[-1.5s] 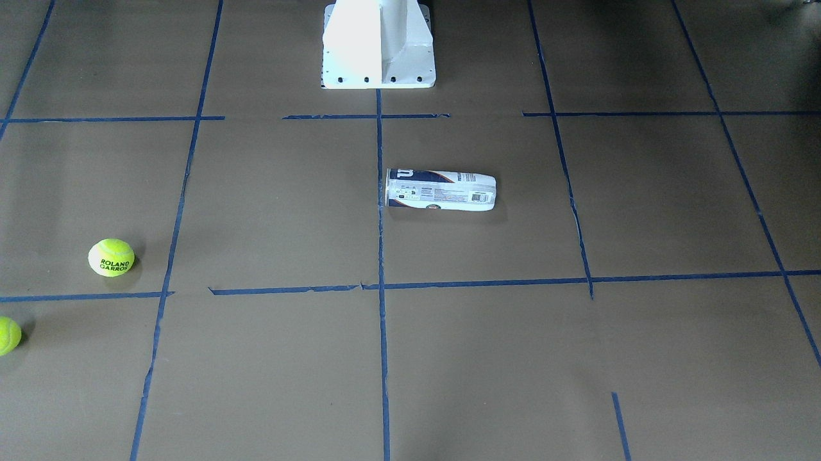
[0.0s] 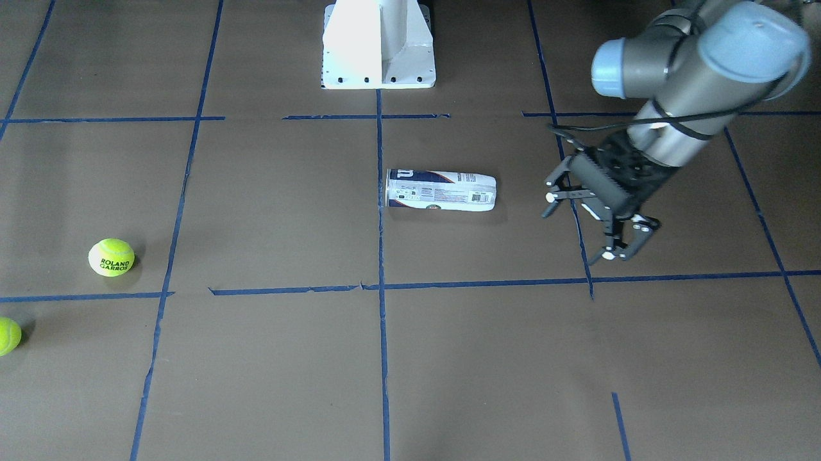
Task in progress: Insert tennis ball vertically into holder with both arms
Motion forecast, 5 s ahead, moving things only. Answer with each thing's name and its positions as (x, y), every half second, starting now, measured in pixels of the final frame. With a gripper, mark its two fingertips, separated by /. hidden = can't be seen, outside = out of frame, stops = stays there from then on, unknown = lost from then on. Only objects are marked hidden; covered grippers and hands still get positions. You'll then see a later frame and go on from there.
white tennis ball can: (441, 191) (441, 191) (441, 191) (441, 191) (441, 191) (441, 191) (438, 189) (433, 186) (402, 178) (371, 170) (356, 168)
robot's left gripper: (558, 258)/(519, 215) (449, 214)/(425, 177) (426, 185)/(415, 148) (416, 182)/(412, 147) (406, 196)/(401, 162) (405, 210)/(399, 177) (405, 212)/(400, 184) (401, 208)/(396, 186) (374, 198)/(365, 174) (329, 190)/(313, 159) (338, 172)/(320, 137)

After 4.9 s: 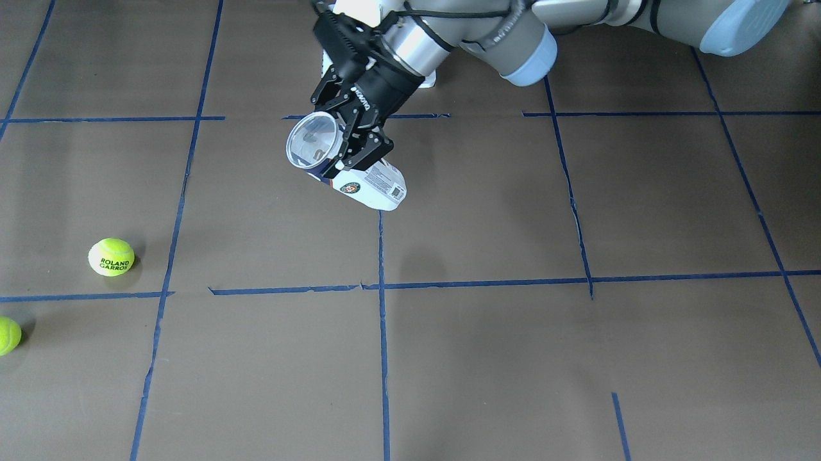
white tennis ball can: (349, 164) (375, 179) (386, 185) (390, 187) stops
robot's left gripper: (329, 177)/(311, 143) (361, 174)/(343, 139) (382, 197)/(365, 163) (385, 198)/(368, 164) (391, 202)/(370, 165) stops
robot's right gripper: outside outside outside outside outside outside outside (76, 235)/(18, 250) (111, 244)/(57, 259) (124, 253)/(72, 268) (130, 253)/(82, 267)

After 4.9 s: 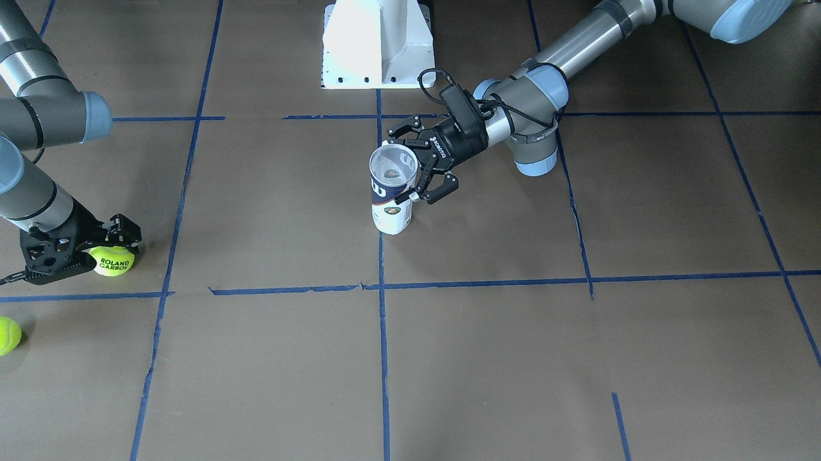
tennis ball with black lettering: (112, 257) (136, 234) (159, 212) (204, 184) (292, 148) (350, 142) (392, 153) (394, 163) hidden hidden hidden
robot's right gripper: (130, 252)/(80, 266) (130, 257)/(89, 268) (154, 240)/(114, 250) (228, 180)/(185, 188) (334, 140)/(291, 147) (406, 152)/(362, 155) (419, 157)/(377, 160) (426, 152)/(372, 156) (422, 150)/(364, 154) (336, 174)/(277, 183) (160, 229)/(91, 248)

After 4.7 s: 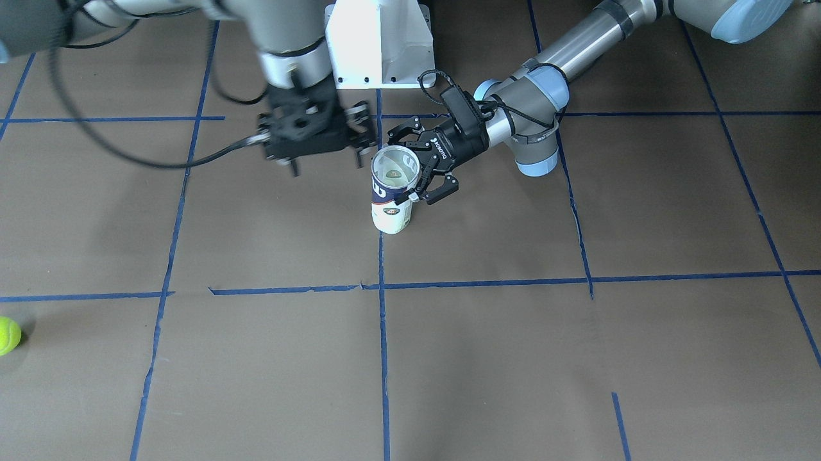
plain yellow tennis ball: (3, 336) (3, 336) (3, 336) (3, 336) (3, 336) (2, 341) (8, 343) (48, 315) (159, 224) (263, 156) (351, 144)
robot's right gripper: (274, 198)/(211, 211) (100, 249)/(28, 272) (10, 311)/outside (0, 322)/outside (13, 320)/outside (11, 326)/outside (26, 334)/outside (105, 282)/(62, 294) (236, 174)/(192, 180) (342, 138)/(301, 141) (399, 136)/(358, 137)

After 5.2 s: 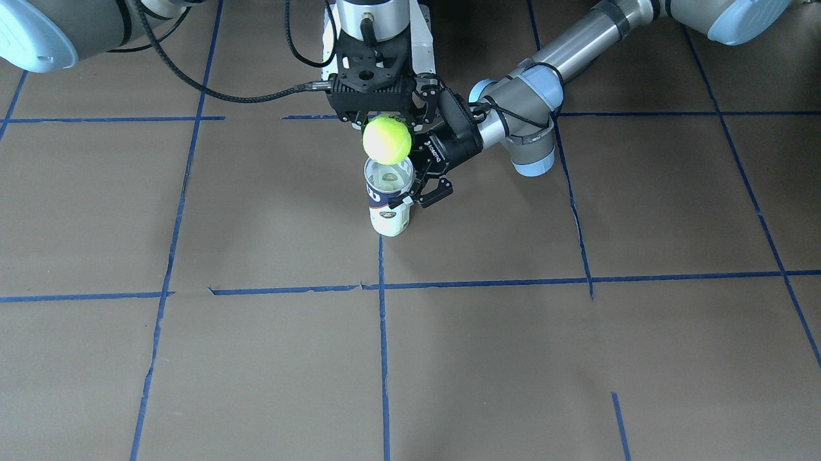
plain yellow tennis ball: (386, 140) (387, 159) (387, 178) (387, 191) stops
robot's left gripper: (386, 209)/(365, 173) (385, 208)/(364, 173) (385, 209)/(364, 173) (386, 210)/(365, 173) (390, 209)/(366, 168) (392, 196)/(365, 150) (426, 239)/(390, 194) (524, 320)/(472, 278) (642, 341)/(582, 306) (756, 335)/(691, 310) outside/(801, 259)
robot's right gripper: (409, 142)/(369, 141) (412, 146)/(370, 145) (419, 143)/(360, 141) (384, 152)/(324, 154) (266, 198)/(199, 206) (112, 246)/(34, 262) outside outside outside outside outside

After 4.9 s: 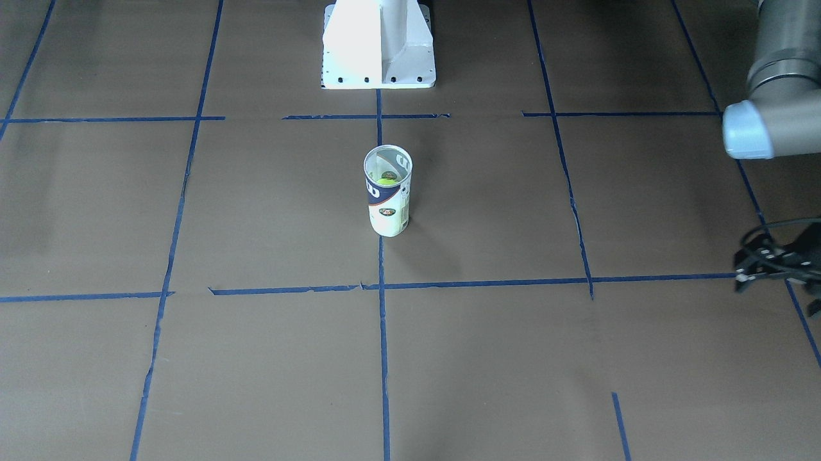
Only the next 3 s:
robot's left gripper: outside/(775, 276) outside outside outside outside stops

